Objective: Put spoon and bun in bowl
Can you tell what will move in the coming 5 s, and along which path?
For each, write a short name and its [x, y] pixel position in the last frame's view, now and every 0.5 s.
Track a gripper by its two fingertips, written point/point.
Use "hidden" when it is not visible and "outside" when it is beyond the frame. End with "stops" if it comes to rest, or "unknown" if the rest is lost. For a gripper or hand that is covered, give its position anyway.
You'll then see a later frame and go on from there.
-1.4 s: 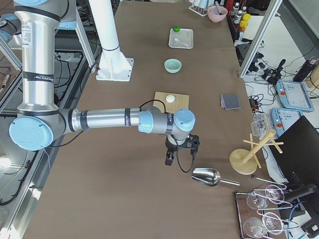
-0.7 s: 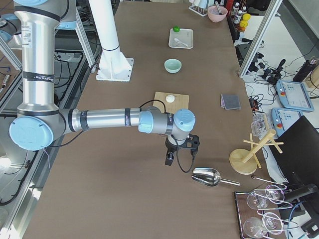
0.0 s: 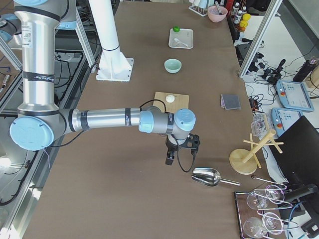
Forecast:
robot's left gripper: outside outside outside [186, 7]/[182, 11] [186, 24]/[181, 26] [185, 35]/[180, 38] [184, 41]/[179, 45] [183, 44]/[179, 47] [182, 44]/[181, 45] [184, 40]/[183, 40] [186, 42]/[186, 42]
robot's right gripper: [170, 146]/[167, 162] [171, 145]/[168, 161] [174, 137]/[172, 153] [180, 129]/[179, 145] [184, 124]/[185, 140] [184, 123]/[187, 139] [184, 120]/[187, 135] [183, 117]/[186, 132] [184, 114]/[187, 128] [187, 104]/[189, 118] [187, 93]/[187, 105]

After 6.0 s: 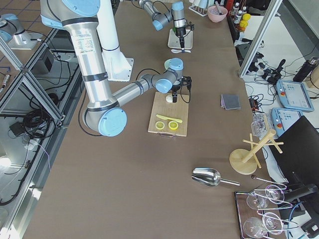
white spoon: [179, 51] [179, 54] [178, 57] [177, 60] [177, 63] [177, 65] stops
white round bun: [170, 99] [170, 95] [170, 91] [170, 86] [171, 77] [172, 69] [173, 65] stops
robot's left gripper: [183, 53]/[183, 53] [182, 55]/[182, 56] [181, 57]/[181, 58] [180, 62]/[180, 63] [184, 58]/[184, 60] [189, 40]/[187, 45] [194, 20]/[190, 26] [195, 14]/[191, 20] [196, 14]/[192, 20] [196, 14]/[192, 20] [193, 13]/[190, 19]
robot's right gripper: [174, 92]/[174, 102] [171, 94]/[171, 102] [170, 94]/[170, 97] [170, 85]/[170, 87] [170, 78]/[170, 79] [171, 67]/[171, 69] [175, 62]/[175, 63] [172, 62]/[172, 64] [171, 58]/[170, 62] [174, 55]/[174, 64] [176, 70]/[177, 80]

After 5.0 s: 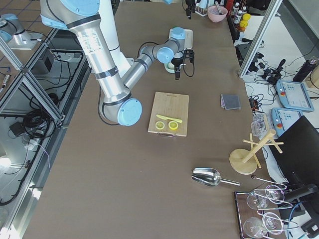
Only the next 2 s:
robot's left gripper: [193, 13]/[190, 19] [191, 5]/[189, 11] outside outside outside
robot's right gripper: [176, 70]/[177, 80] [183, 94]/[183, 105] [180, 123]/[181, 137] [165, 140]/[165, 157] [162, 144]/[160, 161]

